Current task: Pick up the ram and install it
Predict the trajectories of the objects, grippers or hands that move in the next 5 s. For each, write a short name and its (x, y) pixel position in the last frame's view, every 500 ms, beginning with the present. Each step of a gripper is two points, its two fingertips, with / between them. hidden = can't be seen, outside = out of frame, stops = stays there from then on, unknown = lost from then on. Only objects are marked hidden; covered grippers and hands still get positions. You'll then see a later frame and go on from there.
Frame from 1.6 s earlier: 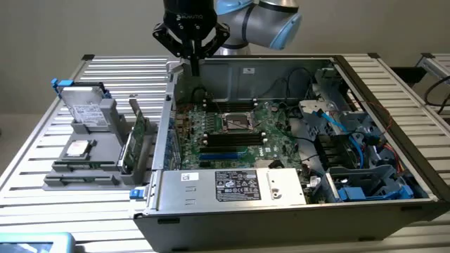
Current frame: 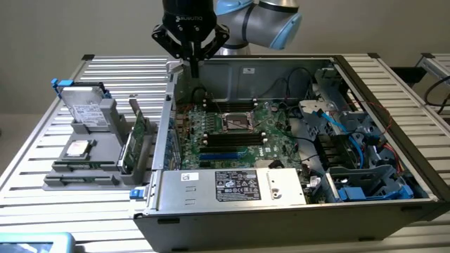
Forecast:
gripper: (196, 75)/(195, 75) (192, 78)/(191, 78) (184, 79)/(183, 79) (173, 80)/(173, 80) (162, 81)/(161, 81) (149, 83)/(149, 83) (139, 85)/(139, 85) (131, 89)/(131, 89) (124, 93)/(124, 93) (116, 98)/(116, 98) (105, 101)/(104, 101)

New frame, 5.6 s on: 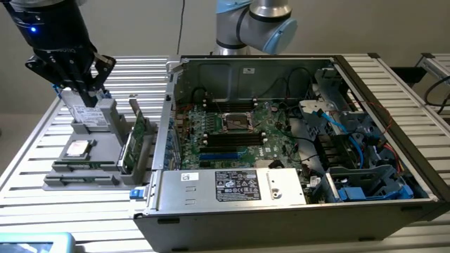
gripper: (93, 105)/(92, 105) (86, 109)/(86, 109) (82, 116)/(82, 116) (75, 120)/(75, 120) (66, 124)/(66, 124) (58, 126)/(58, 126) (56, 129)/(56, 129) (58, 133)/(58, 133) (61, 135)/(61, 135) stops

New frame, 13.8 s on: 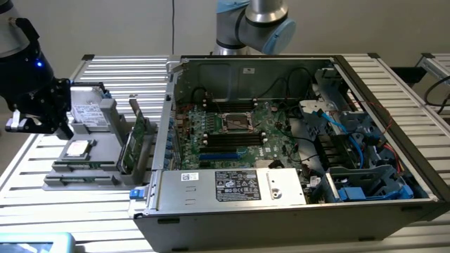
gripper: (67, 138)/(67, 138) (67, 138)/(67, 138) (67, 138)/(67, 138) (67, 138)/(67, 138) (68, 136)/(65, 140) (70, 134)/(64, 145) (70, 136)/(65, 147) (72, 139)/(66, 150) (74, 142)/(68, 153) (75, 146)/(69, 157) (76, 151)/(70, 162)

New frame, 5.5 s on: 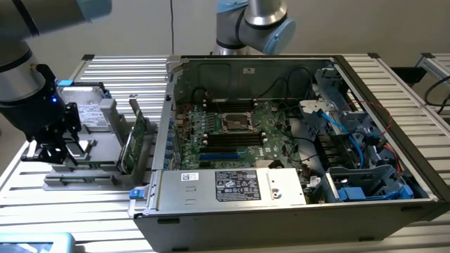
gripper: (78, 154)/(72, 166) (80, 157)/(74, 168) (81, 161)/(75, 172) (82, 165)/(77, 176) (84, 167)/(78, 179) (86, 170)/(80, 181) (87, 171)/(82, 183) (88, 173)/(83, 184) stops

